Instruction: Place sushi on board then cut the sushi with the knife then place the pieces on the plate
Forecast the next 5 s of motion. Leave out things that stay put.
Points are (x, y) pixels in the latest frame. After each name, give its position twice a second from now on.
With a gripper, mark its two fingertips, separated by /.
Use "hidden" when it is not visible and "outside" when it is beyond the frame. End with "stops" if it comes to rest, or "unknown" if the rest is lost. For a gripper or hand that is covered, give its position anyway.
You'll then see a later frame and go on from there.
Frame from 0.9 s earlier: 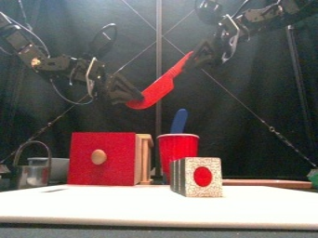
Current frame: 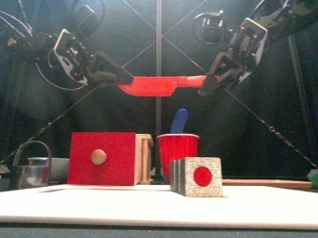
red plastic knife: (162, 85) (177, 114) (196, 139) (196, 143) (194, 143) (194, 150) (193, 161) (194, 145) (196, 139) stops
left gripper: (134, 79)/(131, 82) (146, 107)/(142, 112) (164, 133)/(160, 137) (163, 138)/(159, 142) (161, 136)/(157, 140) (160, 143)/(156, 147) (160, 156)/(156, 159) (161, 135)/(157, 139) (162, 129)/(158, 133) (161, 135)/(157, 139) (161, 131)/(157, 135)
right gripper: (202, 95)/(200, 90) (237, 124)/(233, 120) (260, 147)/(255, 143) (261, 152)/(255, 147) (260, 154)/(255, 149) (261, 163)/(256, 158) (259, 175)/(254, 170) (263, 163)/(257, 158) (268, 158)/(262, 152) stops

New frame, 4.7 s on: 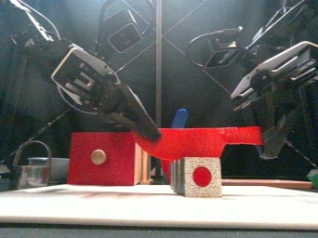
red plastic knife: (196, 143) (196, 140) (196, 138) (199, 130) (203, 137) (206, 139) (208, 140) (209, 141) (207, 143) (205, 144) (206, 138)
left gripper: (161, 134)/(157, 138) (161, 130)/(157, 134) (162, 125)/(157, 129) (163, 115)/(158, 119) (165, 130)/(160, 134) (167, 132)/(162, 136) (169, 131)/(164, 135) (170, 131)/(165, 136) (168, 133)/(163, 138) (167, 135)/(162, 140) (168, 127)/(163, 131)
right gripper: (269, 158)/(263, 153) (270, 159)/(264, 154) (271, 160)/(265, 154) (277, 155)/(270, 150) (287, 154)/(279, 148) (290, 156)/(282, 151) (294, 159)/(286, 153) (294, 160)/(286, 155) (291, 162)/(283, 156) (288, 163)/(280, 157) (288, 159)/(281, 154)

